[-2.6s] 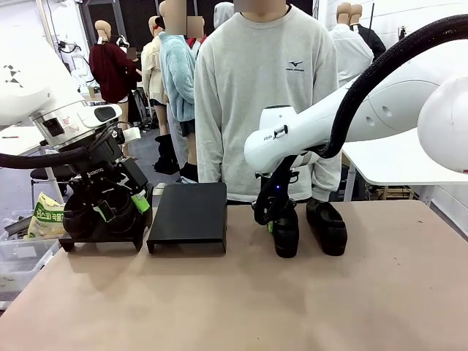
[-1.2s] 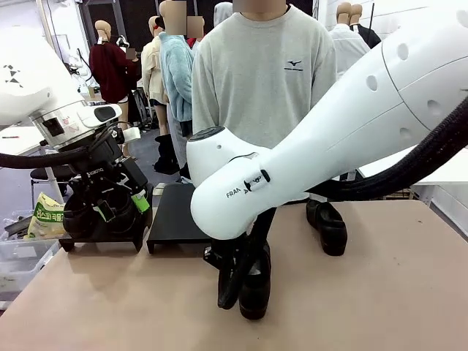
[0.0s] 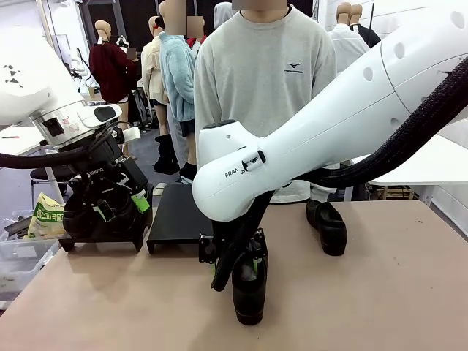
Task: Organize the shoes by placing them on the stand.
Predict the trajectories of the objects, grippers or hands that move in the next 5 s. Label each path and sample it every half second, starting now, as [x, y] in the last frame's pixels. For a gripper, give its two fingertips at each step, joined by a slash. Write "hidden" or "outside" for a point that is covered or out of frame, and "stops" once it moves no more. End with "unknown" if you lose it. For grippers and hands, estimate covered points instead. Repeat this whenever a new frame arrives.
robot's left gripper: [144, 211]/[112, 219] [144, 211]/[112, 219] [144, 211]/[112, 219] [144, 211]/[112, 219] [193, 223]/[161, 234] [228, 265]/[193, 271] [234, 268]/[199, 267] [244, 270]/[209, 270] [243, 281]/[209, 281] [240, 291]/[217, 288] [233, 287]/[227, 286]
robot's right gripper: [254, 271]/[217, 273] [254, 271]/[217, 273] [252, 251]/[214, 254] [305, 232]/[263, 233] [361, 246]/[317, 243] [354, 246]/[310, 245] stops

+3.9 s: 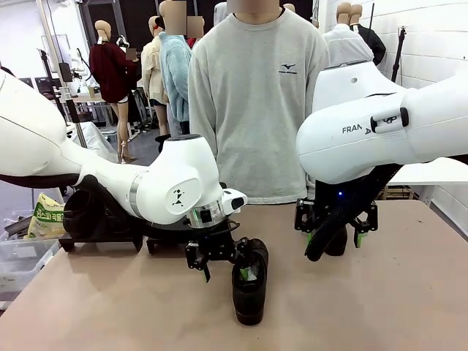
black shoe with white paper stuffing: [250, 282] [248, 282] [247, 282] [246, 274] [221, 227] [175, 168] [166, 185] [167, 191] [166, 199] [166, 202] [167, 205]
robot's left gripper: [244, 280]/[210, 280] [241, 290]/[215, 287] [234, 289]/[226, 287] [227, 278]/[226, 277] [219, 235]/[217, 235] [154, 174]/[153, 174] [148, 197]/[147, 197] [149, 201]/[148, 201] [150, 207]/[149, 207] [152, 209]/[151, 209] [154, 210]/[152, 210]

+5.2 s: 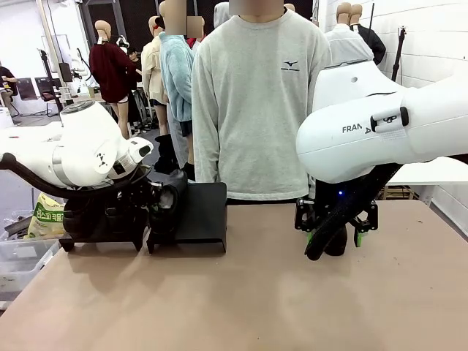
robot's left gripper: [156, 212]/[153, 212] [164, 208]/[150, 211] [168, 202]/[142, 207] [169, 202]/[141, 208] [169, 202]/[141, 208] [181, 199]/[152, 202] [221, 239]/[188, 242] [225, 269]/[189, 274] stops
robot's right gripper: [356, 245]/[312, 243] [356, 245]/[312, 243] [356, 245]/[312, 243] [356, 245]/[312, 243] [356, 245]/[312, 243] [356, 245]/[312, 243] [355, 245]/[311, 243] [355, 245]/[311, 243] [366, 216]/[323, 217] [364, 194]/[331, 196] [339, 213]/[309, 214]

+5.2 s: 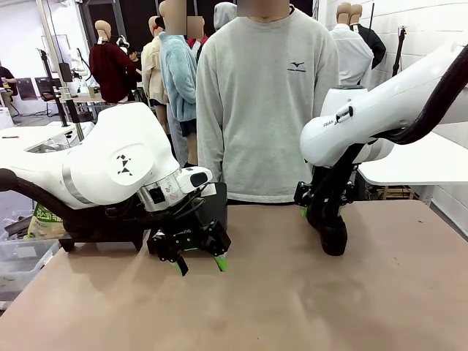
black shoe with strap: [328, 227] [328, 227] [328, 227] [328, 227] [328, 227] [328, 227] [327, 227] [314, 229] [308, 275] [307, 287] [305, 292]
robot's right gripper: [335, 215]/[304, 216] [335, 214]/[304, 215] [331, 214]/[302, 216] [330, 222]/[301, 223] [323, 227]/[302, 228] [319, 229]/[315, 230] [318, 228]/[316, 228] [302, 231]/[300, 231] [294, 274]/[293, 274] [294, 286]/[291, 286] [306, 286]/[283, 286]

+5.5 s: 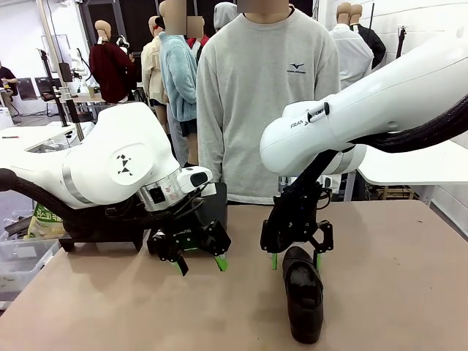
robot's left gripper: [223, 269]/[187, 273] [223, 269]/[187, 273] [223, 269]/[187, 273] [223, 269]/[187, 273] [223, 269]/[187, 273] [223, 269]/[187, 273] [256, 272]/[217, 273] [285, 272]/[245, 271] [310, 287]/[269, 285] [306, 293]/[266, 294] [301, 299]/[270, 301]
robot's right gripper: [315, 269]/[276, 268] [312, 269]/[273, 267] [312, 269]/[273, 268] [312, 268]/[273, 267] [341, 241]/[298, 241] [434, 240]/[390, 244] stops

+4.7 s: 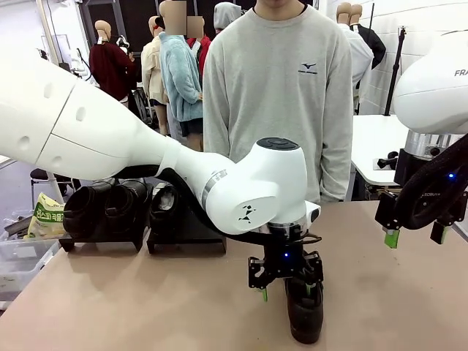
black shoe with strap: [303, 295] [303, 295] [302, 295] [300, 275] [283, 251] [237, 225] [207, 206] [202, 199] [200, 195] [200, 198] [200, 200]
robot's left gripper: [306, 296]/[267, 298] [295, 300]/[273, 301] [288, 304]/[284, 304] [288, 300]/[287, 301] [274, 266]/[272, 266] [193, 221]/[192, 221] [190, 220]/[189, 220] [184, 212]/[182, 212] [188, 204]/[187, 204] [189, 203]/[188, 203] [194, 206]/[192, 206]

